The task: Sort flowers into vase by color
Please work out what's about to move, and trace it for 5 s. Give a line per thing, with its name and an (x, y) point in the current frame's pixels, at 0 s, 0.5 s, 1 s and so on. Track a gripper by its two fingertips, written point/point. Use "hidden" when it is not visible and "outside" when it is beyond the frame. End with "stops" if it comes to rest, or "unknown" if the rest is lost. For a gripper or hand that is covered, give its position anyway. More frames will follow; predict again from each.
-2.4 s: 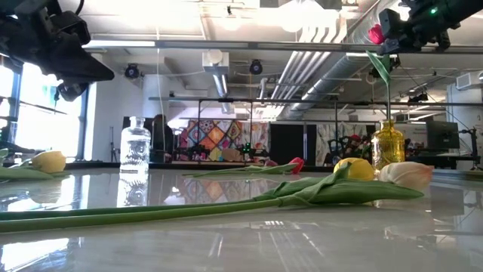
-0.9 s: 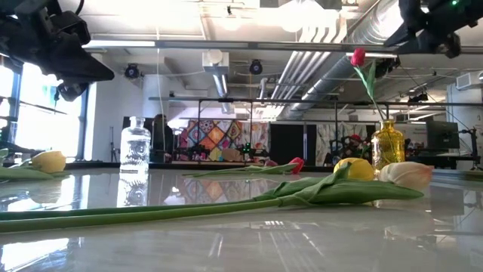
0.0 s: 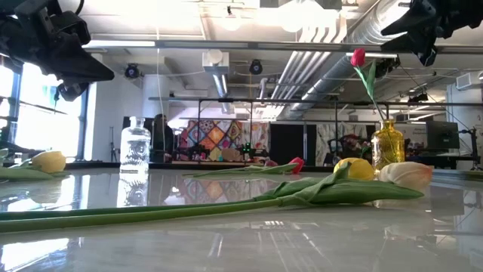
robot's left gripper: (113, 77)/(113, 77) (113, 77)/(113, 77) (113, 77)/(113, 77) (117, 76)/(117, 76) (127, 58)/(127, 57) (130, 30)/(130, 25) outside outside outside outside outside
robot's right gripper: (380, 37)/(379, 50) (376, 27)/(376, 40) (373, 31)/(376, 43) (373, 32)/(377, 45) (373, 32)/(376, 44) (373, 34)/(376, 46) (373, 31)/(376, 44) (373, 29)/(375, 42) (376, 31)/(378, 46) (390, 38)/(390, 54) (398, 52)/(399, 67)

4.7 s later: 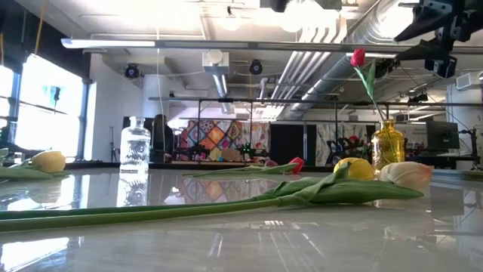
red tulip: (260, 170) (260, 170) (260, 170) (260, 170) (260, 170) (260, 170) (260, 170) (263, 164) (278, 136) (289, 102) (295, 60)
robot's left gripper: outside (395, 17)/outside (313, 80)/(324, 72) (277, 115)/(284, 112) (267, 150)/(272, 149) (253, 164)/(258, 164) (238, 169)/(242, 171) (238, 177)/(239, 177) (253, 145)/(253, 145) (274, 120)/(274, 120) (286, 63)/(286, 63)
robot's right gripper: (394, 45)/(394, 60) (400, 54)/(401, 69) (398, 55)/(400, 70) (392, 65)/(398, 78) (387, 74)/(394, 86) (381, 78)/(390, 90) (378, 73)/(385, 85) (376, 71)/(384, 83) (376, 70)/(383, 82) (374, 66)/(381, 79) (363, 38)/(366, 54)

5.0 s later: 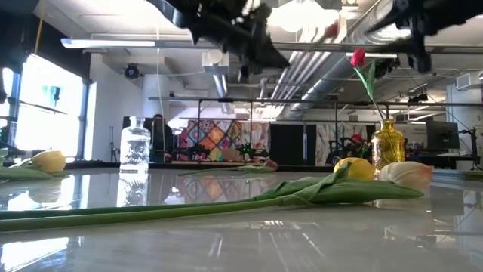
red tulip: (295, 60) (270, 9) (256, 3) (246, 0) (241, 0) hidden hidden hidden hidden (385, 4) (413, 6)
robot's left gripper: (286, 63)/(286, 63) outside outside outside outside outside outside outside stops
robot's right gripper: (363, 38)/(366, 54) outside outside outside outside outside outside outside outside outside (404, 4)/(404, 4)

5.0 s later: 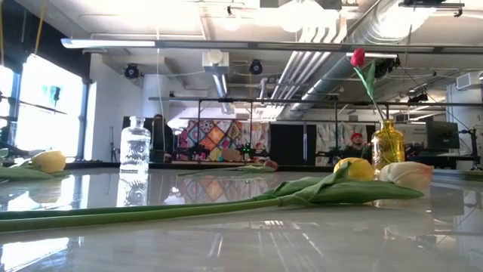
red tulip: (413, 6) (404, 17) (395, 28) (386, 39) (374, 62) (380, 80) (384, 88) (383, 94) stops
robot's right gripper: (404, 4)/(404, 4) (389, 14)/(389, 14) (387, 29)/(387, 29) (377, 38)/(377, 38) (366, 63)/(366, 63) (376, 85)/(376, 85) (379, 89)/(379, 89) (375, 88)/(382, 90) (376, 83)/(384, 87) (387, 70)/(395, 74) (388, 40)/(395, 44)

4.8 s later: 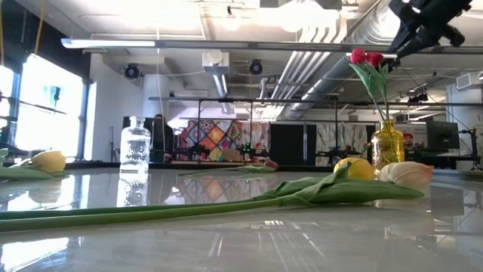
robot's right gripper: (389, 55)/(398, 59) (372, 16)/(377, 22) outside outside outside (325, 3)/(328, 17) (368, 18)/(376, 31) (412, 29)/(422, 39) (441, 25)/(453, 34) (450, 26)/(462, 34) (464, 29)/(479, 36)

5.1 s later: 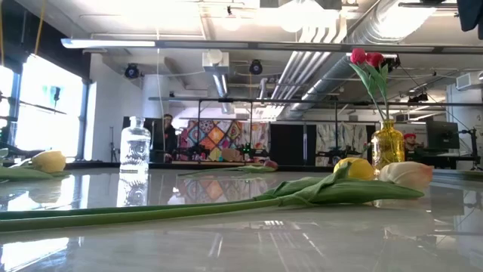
robot's right gripper: (468, 30)/outside (479, 31)/outside (440, 32)/(454, 39) outside outside outside outside outside outside outside outside

